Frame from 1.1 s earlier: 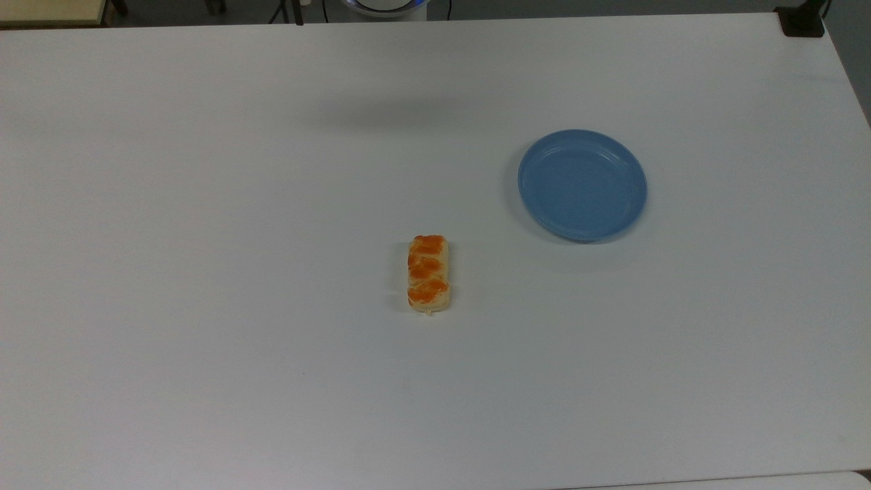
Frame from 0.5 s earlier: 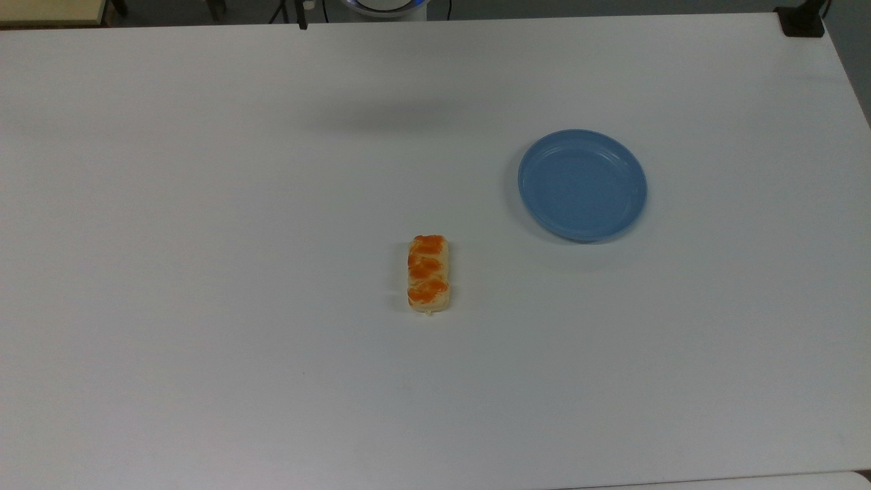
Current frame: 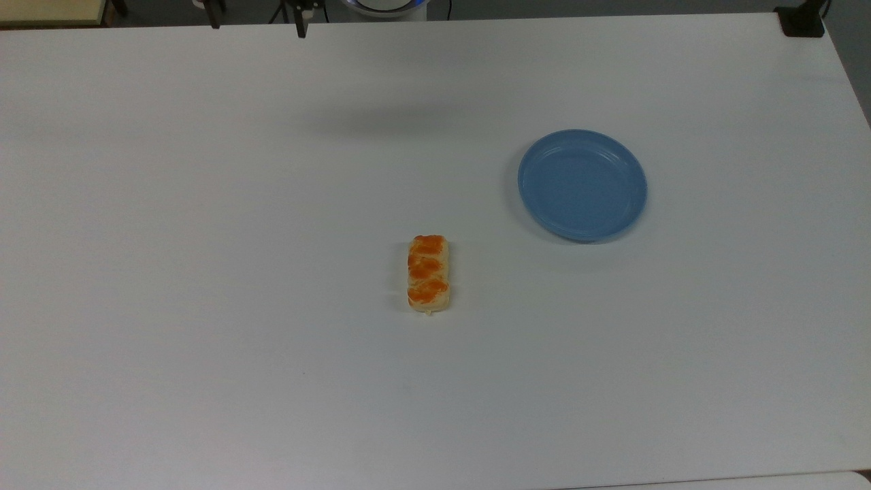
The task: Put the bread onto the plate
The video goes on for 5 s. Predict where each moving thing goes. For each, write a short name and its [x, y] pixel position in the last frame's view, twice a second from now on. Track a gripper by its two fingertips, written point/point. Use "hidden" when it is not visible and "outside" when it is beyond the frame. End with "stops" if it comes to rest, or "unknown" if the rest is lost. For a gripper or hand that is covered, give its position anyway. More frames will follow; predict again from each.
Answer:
golden bread: [429, 274] [429, 274] [429, 274] [429, 274] [429, 274] [429, 274] [438, 253] [481, 173] [551, 136] [583, 157] [584, 174]
black two-finger gripper: [215, 27]/[302, 37] [239, 104]/[322, 114] [312, 179]/[388, 187] [362, 231]/[430, 240] [385, 255]/[451, 264] [401, 265]/[459, 273] [423, 244]/[452, 248] [465, 164]/[494, 168] [538, 127]/[565, 130] [570, 146]/[597, 150] [562, 161]/[603, 167]

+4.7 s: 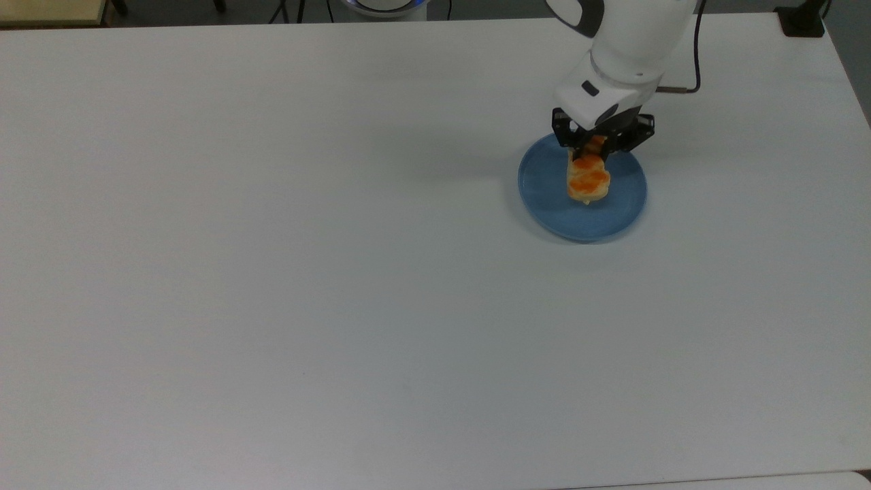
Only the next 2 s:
black two-finger gripper: [574, 158]/[602, 162] [554, 162]/[604, 170] [488, 127]/[556, 147] [340, 42]/[414, 72] [245, 0]/[323, 26]

